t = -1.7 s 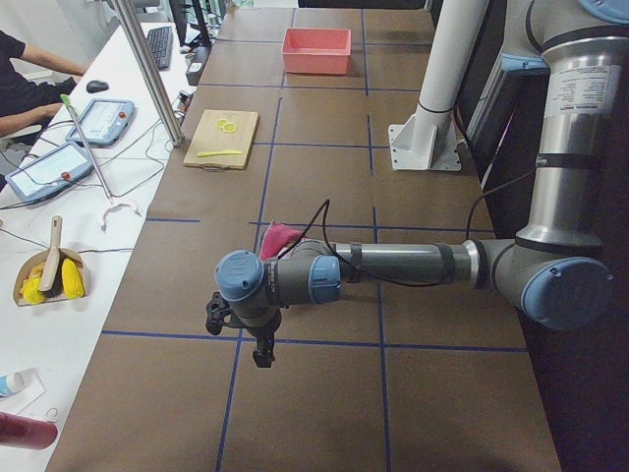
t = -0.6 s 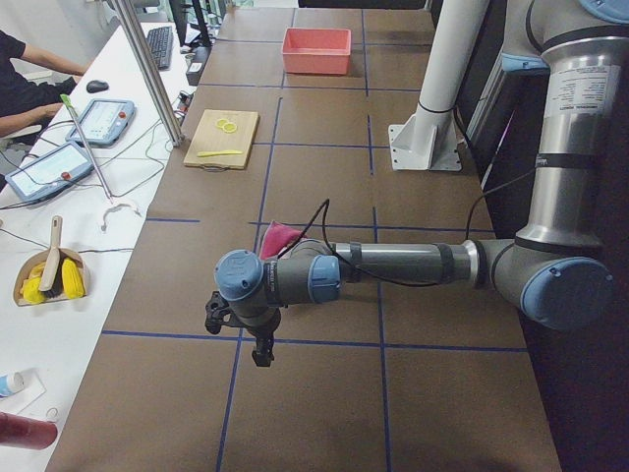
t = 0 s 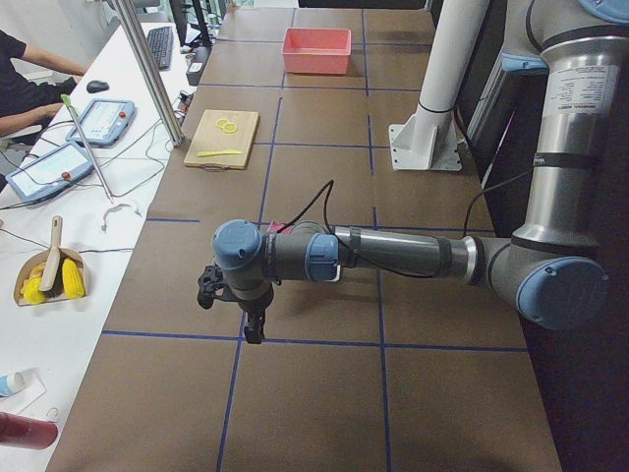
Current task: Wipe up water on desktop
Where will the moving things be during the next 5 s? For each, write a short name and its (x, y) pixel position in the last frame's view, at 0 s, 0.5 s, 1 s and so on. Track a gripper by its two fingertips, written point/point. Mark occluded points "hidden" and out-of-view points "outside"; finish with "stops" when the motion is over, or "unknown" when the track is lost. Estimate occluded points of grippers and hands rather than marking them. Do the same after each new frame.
robot's left gripper: (260, 336)/(266, 300) (256, 295)/(261, 260) (250, 290)/(252, 255) (257, 290)/(255, 257) (263, 286)/(256, 255) (265, 276)/(256, 246) (260, 267)/(248, 238) (263, 262)/(249, 235) (274, 271)/(259, 245) (273, 269)/(262, 252) (272, 259)/(270, 256)

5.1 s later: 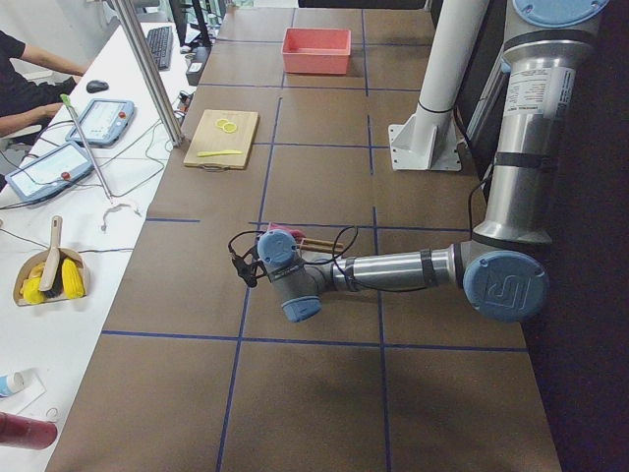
pink cloth: (280, 243) (273, 236) (265, 229) (249, 185) (234, 142) (235, 123) (237, 104) (248, 95) (262, 88) (278, 82) (297, 78)
robot's left gripper: (272, 257)/(272, 256) (264, 244)/(264, 244) (245, 218)/(245, 218) (229, 152)/(229, 152) (222, 109)/(221, 108) (224, 89)/(224, 89) (226, 73)/(226, 73) (238, 62)/(238, 62) (250, 57)/(250, 57) (277, 52)/(276, 52) (293, 51)/(293, 51)
robot's right gripper: outside outside outside outside outside (285, 18)/(280, 16) (295, 49)/(288, 47) (311, 75)/(301, 67) stops

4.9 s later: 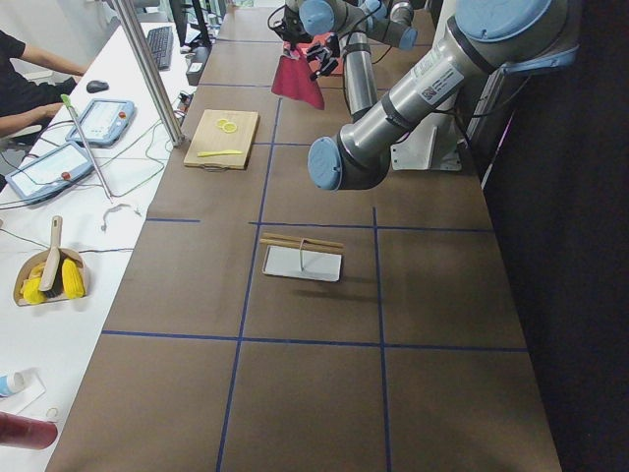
pink cloth: (297, 79) (298, 77) (300, 76) (302, 77) (305, 81) (308, 85) (308, 86) (312, 77) (316, 67) hidden hidden
robot's left gripper: (292, 51)/(292, 51) (295, 50)/(294, 50) (297, 47)/(297, 47) (297, 49)/(296, 49) (300, 49)/(296, 49) (314, 49)/(288, 45) (307, 63)/(281, 57) (291, 97)/(266, 84) (294, 115)/(274, 94) (295, 137)/(284, 116) (295, 166)/(290, 147)
robot's right gripper: (310, 79)/(300, 67) (310, 79)/(301, 68) (306, 79)/(301, 73) (304, 76)/(303, 76) (304, 76)/(304, 76) (304, 76)/(304, 76) (303, 78)/(303, 77) (303, 70)/(303, 69) (305, 52)/(305, 52) (314, 54)/(314, 54) (327, 77)/(326, 77)

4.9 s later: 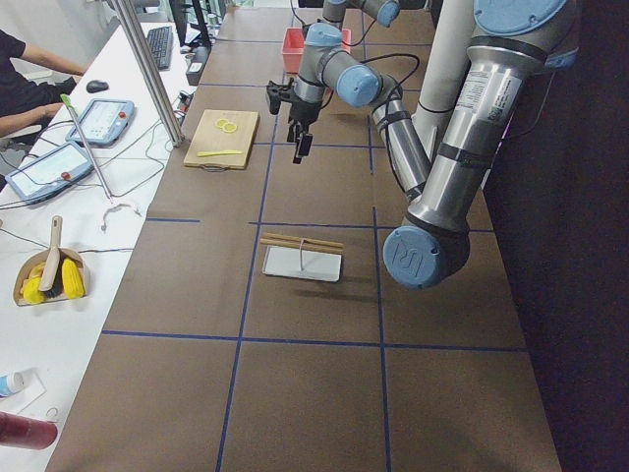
pink cloth: hidden hidden (334, 114) (331, 112) (326, 109) (322, 105) (324, 107) (331, 111) (336, 114) hidden hidden
robot's left gripper: (296, 164)/(290, 144) (287, 177)/(287, 158) (278, 187)/(282, 167) (277, 188)/(282, 167) (278, 186)/(282, 165) (277, 187)/(281, 166) (275, 187)/(280, 167) (272, 188)/(277, 168) stops
robot's right gripper: (324, 73)/(324, 73) (338, 97)/(338, 96) (342, 107)/(342, 107) (318, 100)/(318, 100) (302, 89)/(302, 88) (307, 92)/(307, 92) (331, 105)/(331, 105) (359, 112)/(359, 112) (354, 110)/(354, 110) (336, 102)/(336, 101) (318, 91)/(318, 90)

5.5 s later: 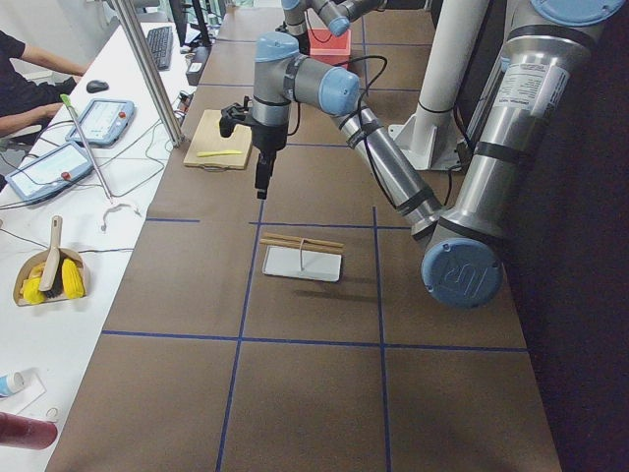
pink cloth: hidden hidden hidden (313, 23) (316, 47) (316, 53) stops
robot's left gripper: (263, 198)/(269, 177) (237, 247)/(248, 221) (224, 306)/(238, 276) (224, 335)/(238, 303) (226, 339)/(240, 306) (229, 342)/(242, 310) (232, 346)/(244, 313) (234, 347)/(246, 314) (243, 352)/(252, 317) (261, 348)/(268, 311) (263, 351)/(269, 314)
robot's right gripper: (308, 71)/(308, 71) (307, 33)/(307, 33) (315, 11)/(315, 11) (316, 15)/(315, 15) (314, 16)/(314, 10) (315, 15)/(315, 5) (312, 16)/(311, 8) (309, 9)/(309, 2) (308, 4)/outside stops

